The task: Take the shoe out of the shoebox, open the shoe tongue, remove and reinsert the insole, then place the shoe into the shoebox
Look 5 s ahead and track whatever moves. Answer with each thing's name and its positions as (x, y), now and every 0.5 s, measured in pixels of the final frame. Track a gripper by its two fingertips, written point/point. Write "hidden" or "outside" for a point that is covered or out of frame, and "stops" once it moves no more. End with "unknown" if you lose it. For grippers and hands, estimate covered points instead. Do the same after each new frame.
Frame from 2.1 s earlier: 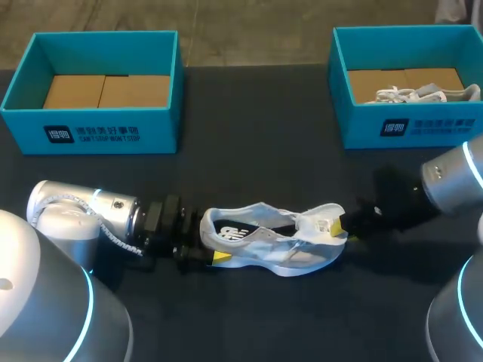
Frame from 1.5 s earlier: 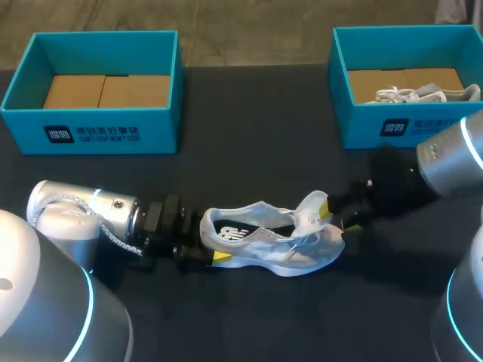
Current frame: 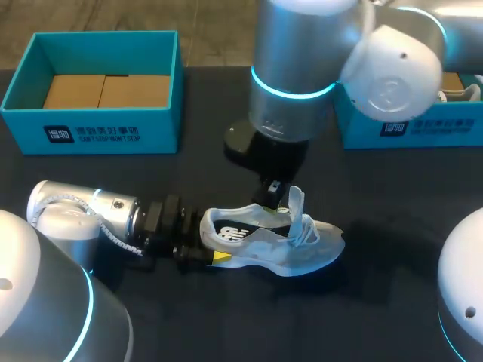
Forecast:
robot's right gripper: (271, 212)/(271, 212) (261, 207)/(261, 207) (251, 216)/(251, 216) (238, 225)/(238, 225) (241, 234)/(241, 234) (257, 232)/(257, 232) (270, 235)/(270, 235) (274, 242)/(277, 229) (272, 243)/(275, 231) (271, 251)/(274, 241) (270, 253)/(271, 251)

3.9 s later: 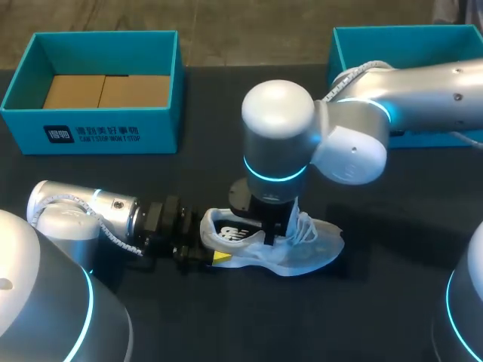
robot's right gripper: (273, 242)/(275, 230) (271, 249)/(274, 239) (271, 252)/(272, 250) (272, 254)/(273, 252) (274, 249)/(274, 247) (278, 244)/(278, 242) (281, 238)/(281, 236) (275, 239)/(276, 228) (270, 235)/(270, 222) (270, 227)/(269, 213) (260, 222)/(258, 209)

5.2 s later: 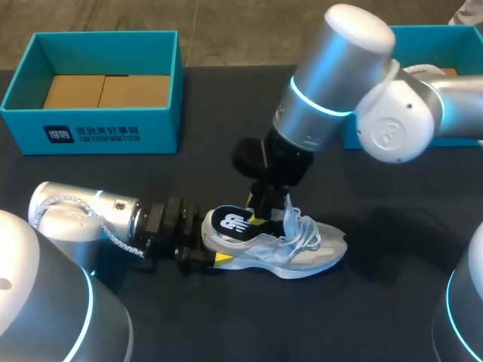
black insole with white logo: (268, 235) (268, 235) (267, 235) (266, 233) (264, 230) (261, 229) stops
robot's right gripper: (253, 223)/(252, 210) (247, 217)/(245, 208) (247, 218)/(245, 211) (247, 217)/(246, 217) (244, 210)/(244, 209) (244, 213)/(239, 206) (243, 215)/(240, 211) (242, 222)/(240, 219) (244, 225)/(242, 222) (242, 227)/(240, 224) (238, 228)/(237, 228)

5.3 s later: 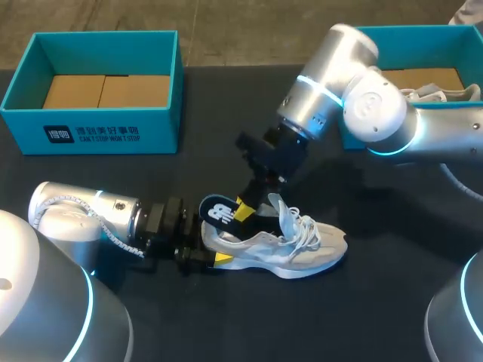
black insole with white logo: (257, 228) (252, 220) (241, 203) (240, 180) (241, 159) (247, 137) (255, 114) (264, 93) (278, 77) (301, 82) (327, 92)
robot's right gripper: (237, 219)/(236, 219) (239, 203)/(238, 202) (230, 189)/(230, 189) (231, 159)/(231, 158) (234, 133)/(234, 132) (233, 130)/(232, 130) (246, 84)/(246, 83) (266, 70)/(266, 70) (276, 55)/(276, 54) (325, 43)/(325, 43) (343, 49)/(343, 48)

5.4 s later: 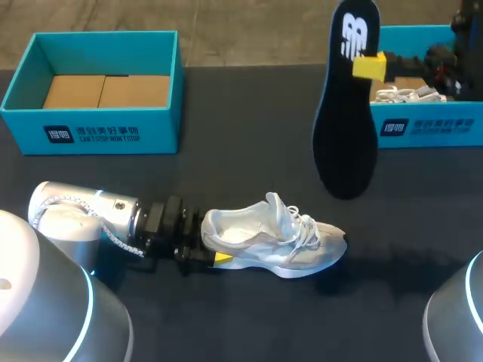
black insole with white logo: (348, 100) (356, 100) (365, 100) (374, 100) (376, 88) stops
robot's left gripper: (236, 227)/(232, 256) (236, 227)/(232, 256) (236, 227)/(232, 256) (236, 227)/(232, 256) (236, 227)/(232, 256) (236, 227)/(232, 256) (234, 225)/(229, 258) (224, 225)/(218, 258) (204, 223)/(198, 256) (191, 222)/(184, 255) (187, 220)/(179, 254)
robot's right gripper: (353, 67)/(353, 66) (371, 84)/(371, 84) (374, 82)/(374, 82) (382, 66)/(382, 66) (383, 51)/(383, 51) stops

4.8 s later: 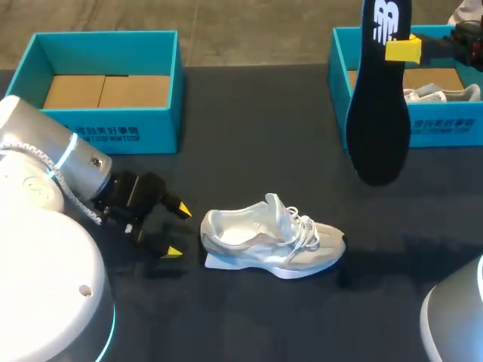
black insole with white logo: (380, 86) (380, 86) (380, 86) (380, 86) (380, 86) (380, 86) (380, 86) (380, 86) (376, 84) (366, 80) (348, 87)
robot's left gripper: (187, 220)/(179, 253) (188, 220)/(181, 254) (190, 212)/(184, 246) (190, 213)/(185, 250) (196, 211)/(190, 248) (205, 207)/(199, 243) (222, 187)/(218, 224) (243, 186)/(241, 221) (254, 188)/(253, 221) (258, 189)/(257, 222) (258, 189)/(258, 220)
robot's right gripper: (385, 52)/(385, 52) (385, 52)/(385, 52) (385, 52)/(385, 52) (385, 52)/(385, 52) (385, 52)/(385, 52) (385, 52)/(385, 52) (385, 52)/(385, 52) (385, 52)/(385, 52) (385, 52)/(385, 52) (371, 46)/(371, 46) (352, 54)/(352, 54)

